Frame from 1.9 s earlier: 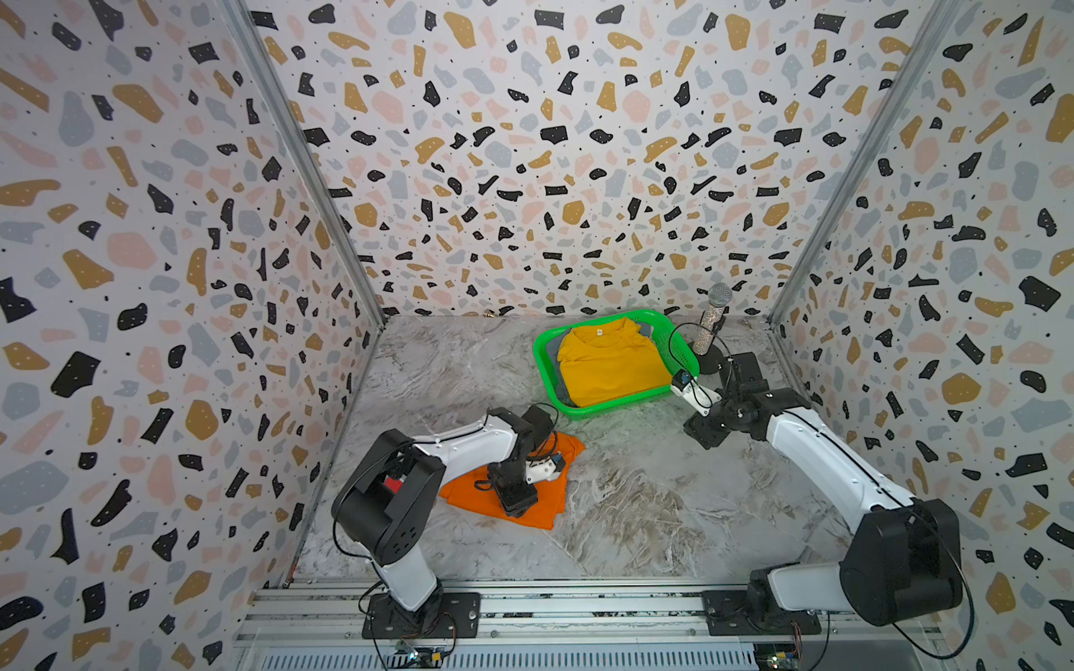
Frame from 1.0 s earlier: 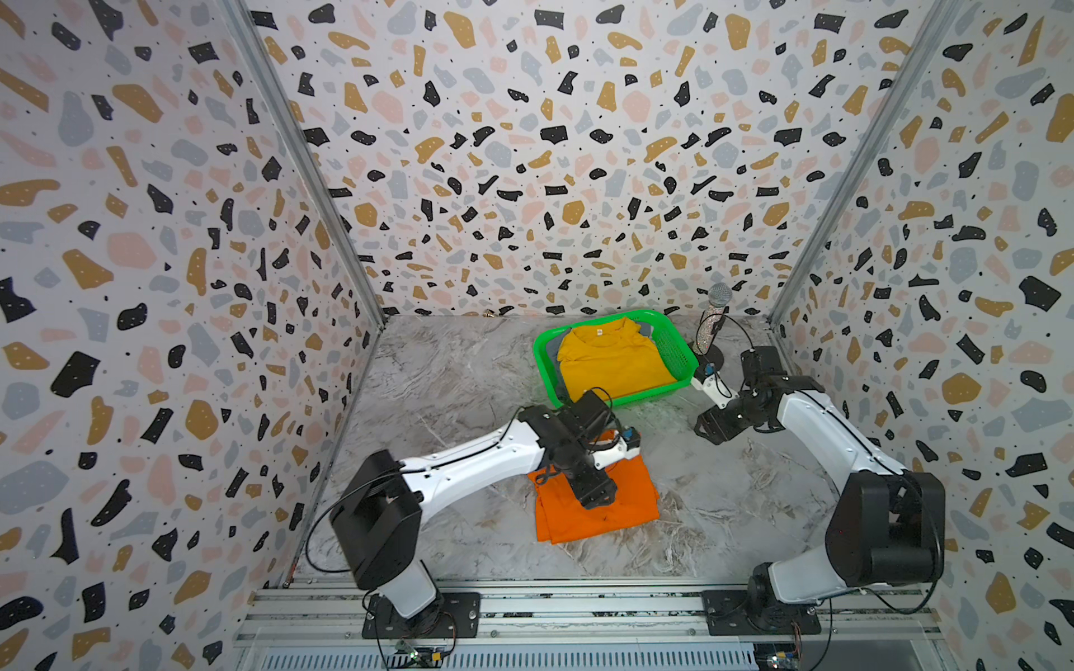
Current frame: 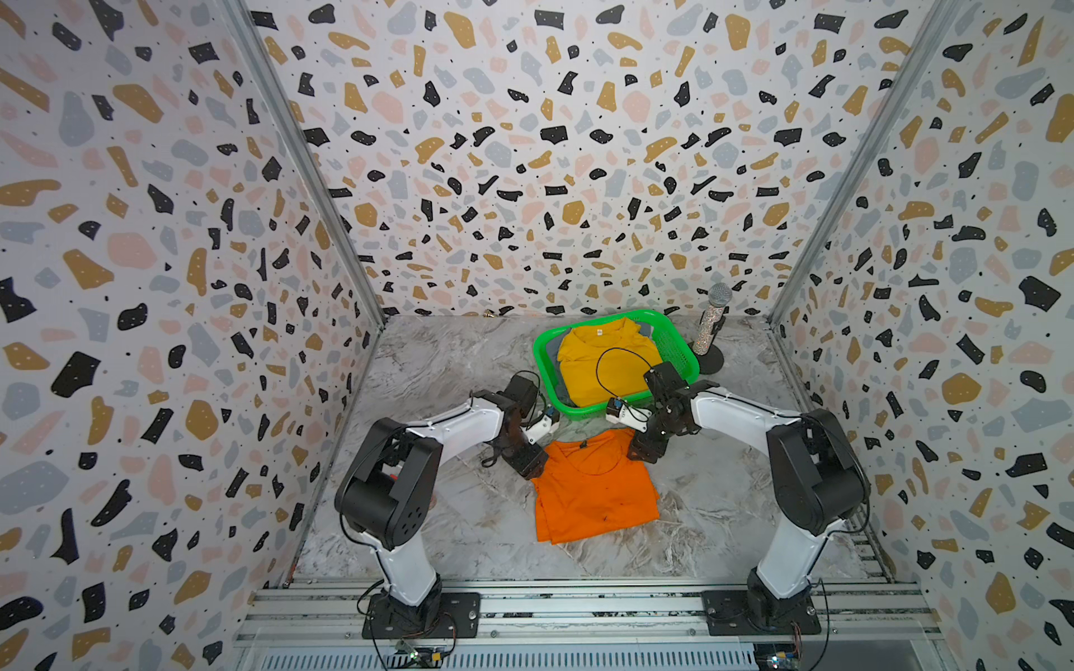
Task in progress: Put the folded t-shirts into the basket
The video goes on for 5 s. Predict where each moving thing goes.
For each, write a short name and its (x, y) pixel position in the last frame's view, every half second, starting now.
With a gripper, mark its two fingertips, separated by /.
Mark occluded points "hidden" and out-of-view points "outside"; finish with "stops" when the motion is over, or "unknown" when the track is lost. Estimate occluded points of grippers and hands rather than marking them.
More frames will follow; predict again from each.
orange folded t-shirt: (594, 488) (594, 488) (597, 488) (597, 488) (597, 490) (595, 495) (607, 468) (617, 425) (628, 389) (629, 380) (626, 394)
left gripper: (532, 478)/(545, 463) (535, 477)/(545, 463) (537, 474)/(544, 464) (539, 473)/(544, 466) (538, 473)/(543, 467) (536, 477)/(541, 470) (548, 455)/(554, 450) (568, 413)/(573, 408) (578, 372)/(583, 365) (579, 362)/(584, 356) (583, 377)/(588, 372)
right gripper: (631, 451)/(649, 461) (627, 451)/(645, 461) (626, 448)/(642, 456) (622, 446)/(634, 452) (618, 440)/(626, 445) (627, 447)/(636, 453) (647, 429)/(654, 436) (657, 399)/(664, 406) (652, 351)/(659, 358) (648, 340)/(655, 347) (660, 359)/(666, 366)

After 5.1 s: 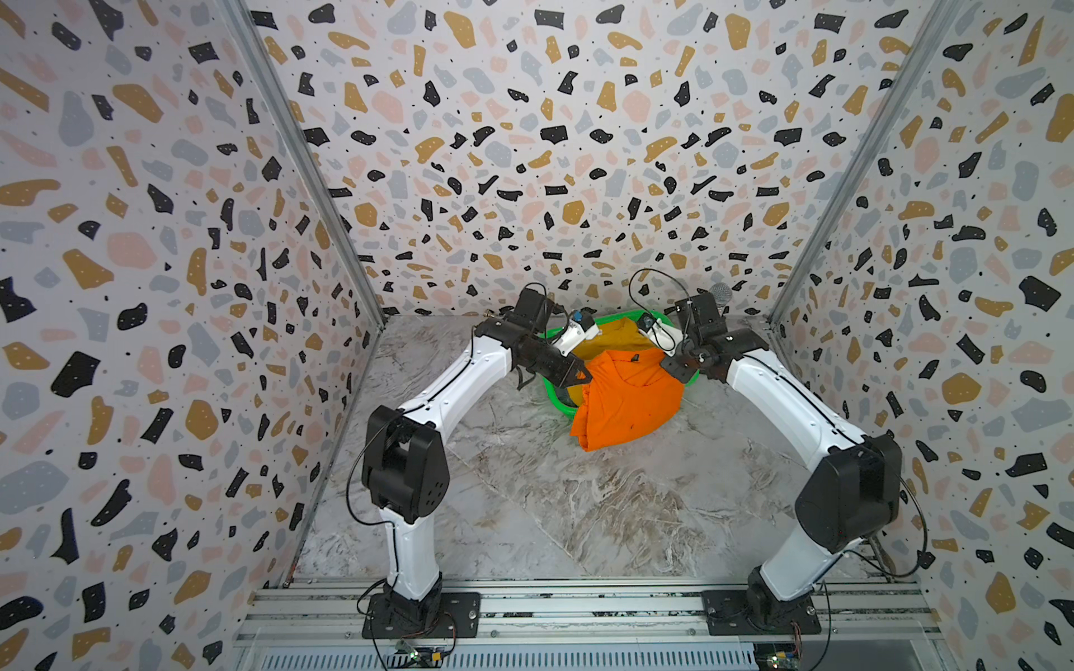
orange folded t-shirt: (626, 398) (626, 449) (619, 483) (610, 483) (606, 481) (602, 480) (601, 480) (600, 481) (601, 469) (614, 408) (625, 367)
left gripper: (584, 381)/(589, 376) (575, 439)/(580, 434) (560, 473)/(565, 468) (547, 471)/(552, 466) (543, 470)/(549, 464) (540, 470)/(547, 463) (539, 471)/(544, 465) (539, 470)/(544, 464) (543, 457)/(548, 452) (564, 400)/(569, 394) (575, 349)/(580, 342)
right gripper: (663, 364)/(670, 371) (663, 405)/(670, 412) (656, 432)/(663, 439) (642, 435)/(649, 442) (637, 443)/(648, 451) (632, 450)/(648, 458) (628, 448)/(640, 455) (629, 446)/(638, 453) (634, 437)/(642, 444) (654, 397)/(661, 403) (658, 353)/(665, 360)

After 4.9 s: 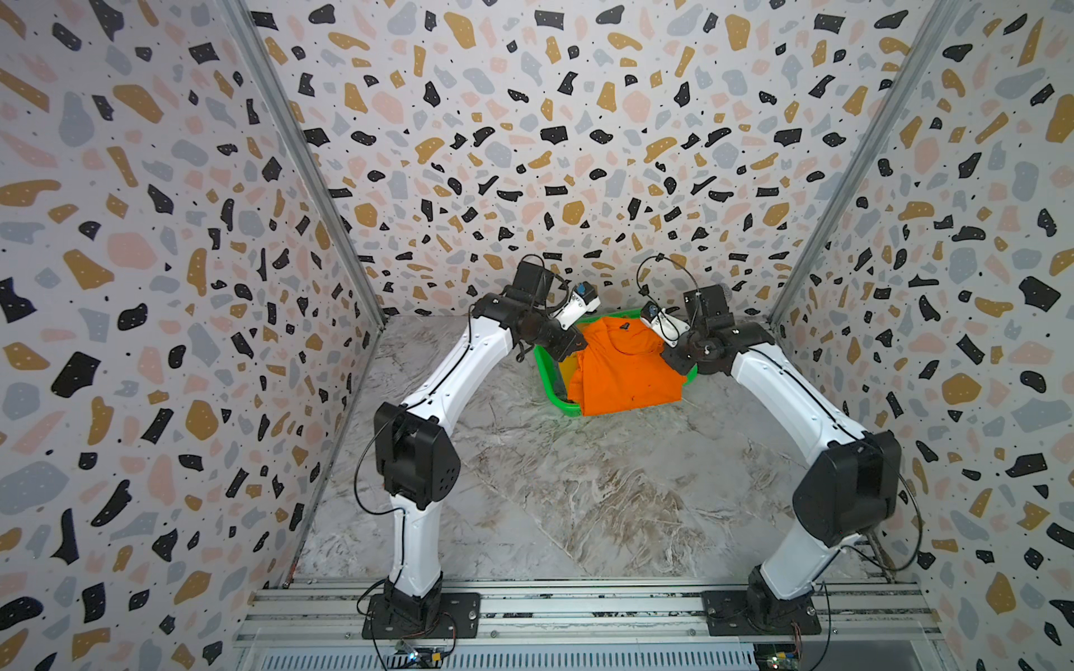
left gripper: (579, 349)/(584, 342) (559, 349)/(566, 342) (557, 355)/(566, 346) (553, 357)/(564, 343) (546, 353)/(560, 335) (518, 389)/(534, 366) (483, 434)/(501, 414) (458, 434)/(480, 429) stops
right gripper: (661, 354)/(668, 361) (644, 349)/(651, 356) (637, 349)/(647, 357) (638, 343)/(652, 355) (649, 330)/(668, 346) (671, 360)/(691, 380) (689, 411)/(709, 428) (691, 441)/(712, 443) (697, 433)/(719, 437) (700, 424)/(722, 429) (701, 424)/(723, 428)

